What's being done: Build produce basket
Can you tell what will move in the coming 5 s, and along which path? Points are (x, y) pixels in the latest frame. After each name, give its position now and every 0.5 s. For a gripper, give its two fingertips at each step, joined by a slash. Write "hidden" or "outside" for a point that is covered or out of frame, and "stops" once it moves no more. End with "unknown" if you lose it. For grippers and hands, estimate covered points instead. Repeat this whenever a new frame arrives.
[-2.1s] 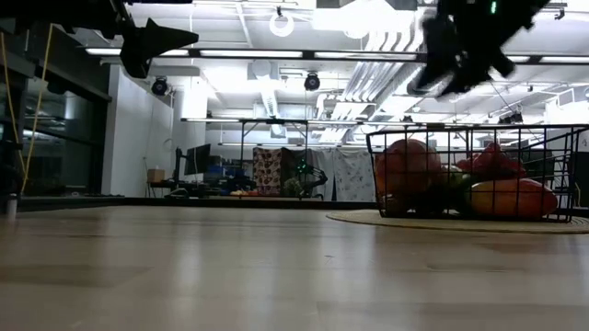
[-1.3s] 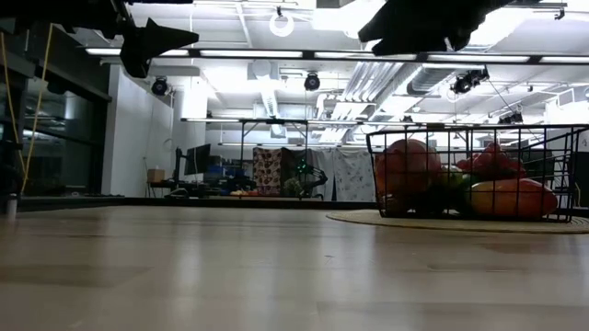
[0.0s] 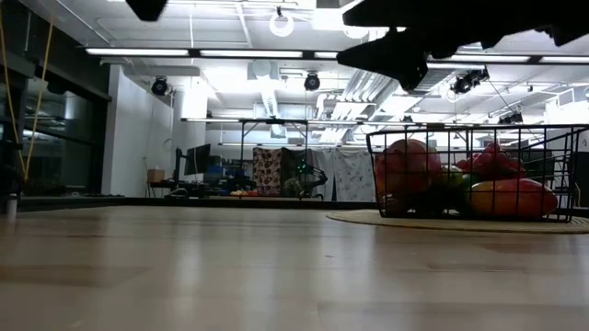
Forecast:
green pear: hidden hidden hidden hidden hidden hidden hidden hidden (169, 13) (242, 6) (258, 3)
robot's right gripper: (342, 24)/(337, 60) outside/(337, 42) (342, 22)/(337, 57) (342, 25)/(339, 60) (344, 31)/(340, 65) (345, 35)/(341, 68) (345, 35)/(341, 68) (345, 35)/(341, 68) (345, 35)/(341, 68) (345, 36)/(341, 67) (341, 40)/(340, 67)

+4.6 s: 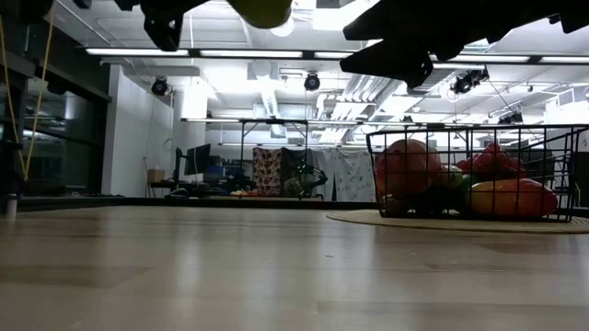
robot's right gripper: (344, 36)/(340, 67) (341, 40)/(340, 66) (341, 40)/(340, 66) (337, 43)/(339, 67) (335, 44)/(338, 69) (337, 59)/(347, 81) (334, 57)/(346, 85) outside/(310, 26) outside/(280, 13) outside/(278, 1) outside

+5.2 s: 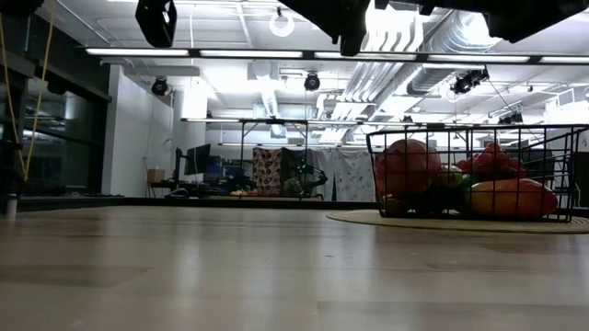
green pear: hidden hidden hidden (286, 0) (359, 4) (418, 69) (468, 116) (474, 121) (475, 128) (477, 136) (478, 140)
robot's right gripper: outside outside outside outside outside/(378, 7) (406, 55)/(431, 72) (459, 109)/(488, 116) (466, 112)/(490, 122) (467, 113)/(488, 121) (455, 105)/(482, 110) outside/(406, 22)

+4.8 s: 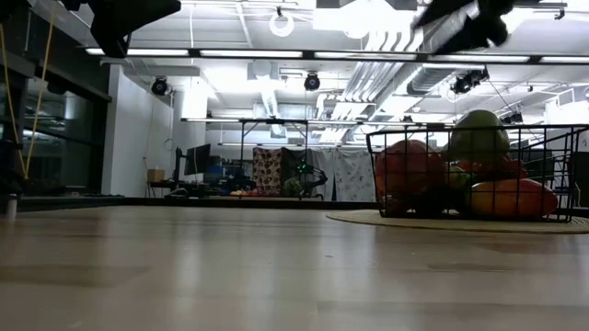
robot's right gripper: (416, 38)/(435, 61) outside/(415, 19) outside/(412, 26) outside/(411, 26) outside/(411, 28) outside/(411, 34) outside/(411, 38) outside/(412, 41) outside/(412, 44) outside/(412, 45) outside/(411, 43)

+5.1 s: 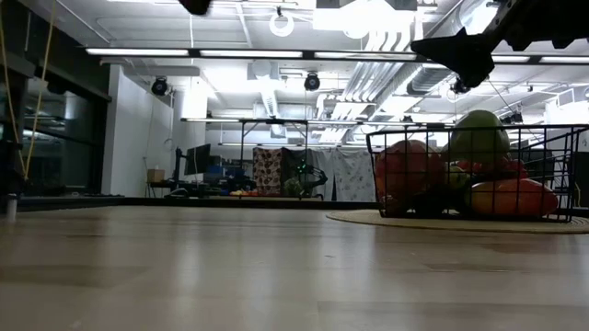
red bell pepper: hidden hidden (252, 0) hidden hidden hidden hidden (311, 3) (328, 13) (363, 33) (400, 81)
robot's left gripper: outside outside outside outside outside outside outside outside (216, 40)/(218, 20) (198, 41)/(194, 22) (200, 41)/(198, 23)
robot's right gripper: outside/(410, 45) outside/(385, 46) outside/(314, 37) outside/(302, 12) outside outside/(290, 2) outside outside outside/(351, 20) (356, 26)/(363, 40) (416, 86)/(431, 89)

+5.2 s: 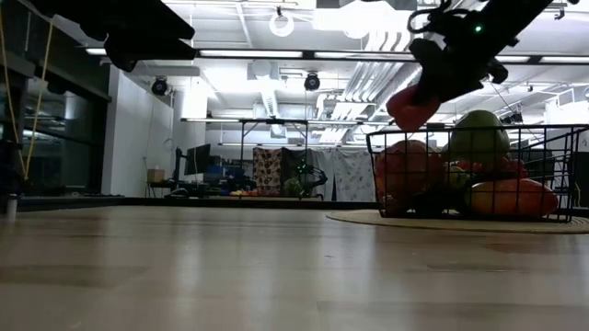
red bell pepper: (413, 107) (413, 115) (415, 135) (423, 143) stops
robot's left gripper: (200, 41)/(199, 23) (200, 41)/(199, 23) (200, 41)/(199, 23) (204, 24)/outside (239, 30)/(239, 18) (183, 67)/(183, 67) (148, 46)/(148, 46) (135, 44)/(135, 44) stops
robot's right gripper: (415, 102)/(430, 104) (412, 109)/(429, 110) (408, 115)/(433, 117) (421, 67)/(436, 79) (442, 50)/(450, 70) (444, 52)/(450, 72) (450, 53)/(452, 75) (452, 58)/(454, 78) (469, 74)/(469, 79) (467, 37)/(466, 38) (475, 62)/(475, 62)

